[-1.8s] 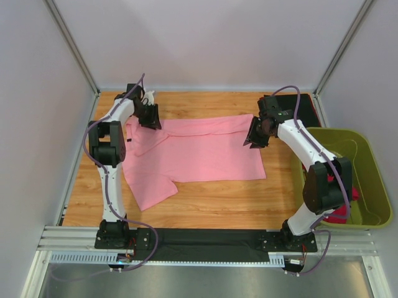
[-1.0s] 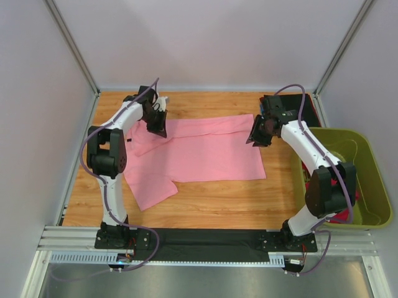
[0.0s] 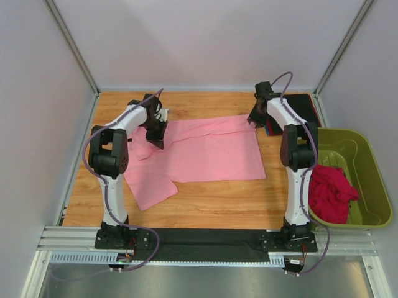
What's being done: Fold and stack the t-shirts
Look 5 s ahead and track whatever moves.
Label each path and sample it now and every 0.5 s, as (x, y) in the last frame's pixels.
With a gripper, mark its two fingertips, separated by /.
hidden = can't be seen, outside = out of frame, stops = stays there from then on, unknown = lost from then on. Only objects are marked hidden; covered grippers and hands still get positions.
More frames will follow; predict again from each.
robot's left gripper: (163, 148)/(163, 148) (157, 147)/(157, 147) (154, 149)/(154, 149) (147, 130)/(151, 129) (131, 130)/(135, 129) (131, 122)/(138, 119) (135, 114)/(139, 111) (137, 118)/(140, 116) (135, 117)/(135, 116) stops
robot's right gripper: (251, 124)/(256, 127) (255, 126)/(255, 126) (255, 128)/(255, 128) (250, 123)/(253, 125) (244, 117)/(246, 118) (248, 116)/(250, 117) (248, 116)/(250, 117) (248, 116)/(249, 117) (250, 117)/(250, 117) stops

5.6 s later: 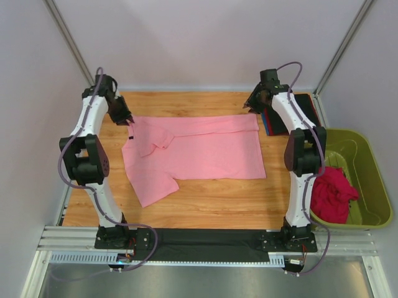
robot's left gripper: (131, 124)/(135, 122) (167, 140)/(171, 141) (163, 145)/(168, 146) (165, 145)/(165, 145) (169, 146)/(169, 146) (173, 147)/(177, 147) (146, 170)/(152, 165) (137, 200)/(143, 192) (139, 213)/(143, 205) (139, 210)/(142, 203) (140, 207)/(143, 201)
robot's right gripper: (244, 108)/(249, 111) (248, 134)/(253, 137) (257, 136)/(262, 139) (260, 137)/(265, 140) (261, 137)/(266, 140) (261, 142)/(266, 145) (265, 161)/(270, 165) (266, 156)/(271, 160) (265, 153)/(270, 157) (256, 153)/(261, 156) (254, 157)/(259, 160)

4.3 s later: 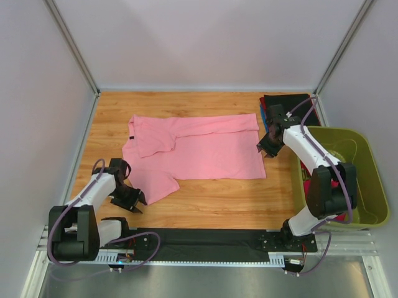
pink t-shirt: (188, 152) (188, 152) (189, 151) (190, 150) (190, 150) (190, 150) (190, 150) (191, 148) (191, 143) (191, 139) (192, 137)
robot's left gripper: (141, 212)/(144, 205) (139, 208)/(143, 201) (141, 203)/(142, 199) (138, 196)/(138, 196) (135, 187)/(135, 187) (135, 181)/(135, 181) (133, 178)/(133, 178) (127, 168)/(127, 168) (126, 151)/(126, 151) (128, 139)/(128, 139) (129, 131)/(129, 131)
robot's right gripper: (260, 152)/(265, 156) (254, 155)/(259, 159) (253, 159)/(258, 163) (256, 166)/(262, 170) (260, 171)/(265, 176) (261, 173)/(266, 178) (264, 176)/(264, 176) (266, 168)/(266, 168) (262, 149)/(262, 149) (261, 142)/(261, 142) (262, 135)/(262, 135)

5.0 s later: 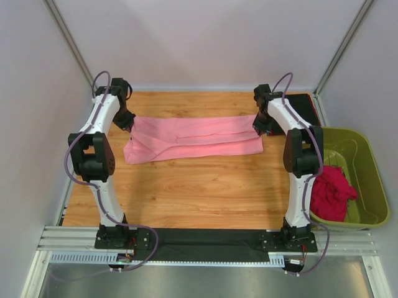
pink t-shirt: (192, 137) (192, 137) (192, 137) (192, 137) (192, 137) (195, 139) (197, 141) (197, 144) stops
robot's left gripper: (129, 131)/(129, 131) (130, 128)/(130, 128) (132, 127)/(132, 127) (125, 129)/(128, 126) (133, 160)/(136, 158) (124, 164)/(127, 163) (134, 163)/(139, 159) (122, 161)/(126, 159) (127, 142)/(132, 139) (155, 148)/(159, 145) (157, 151)/(160, 148)
robot's right gripper: (261, 135)/(261, 135) (261, 133)/(261, 133) (259, 131)/(259, 131) (261, 130)/(264, 132) (259, 150)/(262, 151) (265, 157)/(266, 157) (260, 145)/(263, 146) (263, 162)/(265, 162) (262, 170)/(266, 171) (264, 155)/(268, 157) (264, 153)/(269, 154)

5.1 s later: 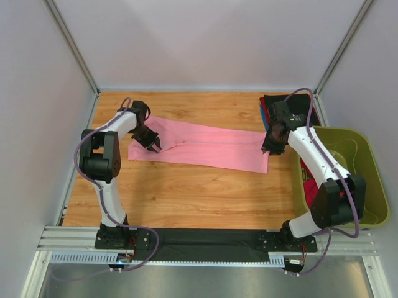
robot's left gripper: (158, 152)/(160, 149) (159, 150)/(160, 148) (162, 149)/(162, 149) (163, 138)/(163, 138) (170, 128)/(170, 128) (175, 127)/(175, 127) (177, 127)/(179, 127) (149, 144)/(152, 143) (142, 143)/(145, 142) (146, 126)/(150, 124) (144, 122)/(148, 120)
robot's right gripper: (265, 152)/(269, 154) (264, 152)/(269, 154) (264, 152)/(269, 154) (265, 152)/(270, 154) (266, 152)/(270, 154) (265, 148)/(269, 149) (264, 146)/(268, 148) (260, 159)/(264, 161) (257, 175)/(261, 176) (246, 172)/(251, 173) (245, 173)/(249, 173)

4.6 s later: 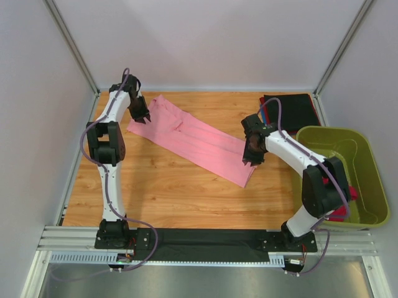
pink t-shirt: (192, 140) (190, 141) (189, 141) (189, 141) (189, 141) (189, 141) (189, 141) (184, 146) (176, 156) stops
robot's left gripper: (146, 123)/(150, 121) (145, 124)/(149, 123) (142, 113)/(146, 108) (148, 114)/(153, 109) (201, 168)/(207, 169) (234, 176)/(238, 178) (227, 182)/(231, 185) (211, 196)/(216, 198) (171, 217)/(178, 218) (160, 224)/(168, 221) (166, 217)/(173, 213)
robot's right gripper: (246, 164)/(251, 165) (245, 180)/(249, 180) (225, 190)/(230, 190) (236, 167)/(242, 168) (252, 151)/(256, 153) (273, 150)/(277, 153) (269, 156)/(273, 159) (265, 156)/(270, 158) (235, 185)/(241, 186) (227, 200)/(232, 200) (229, 203)/(233, 203)

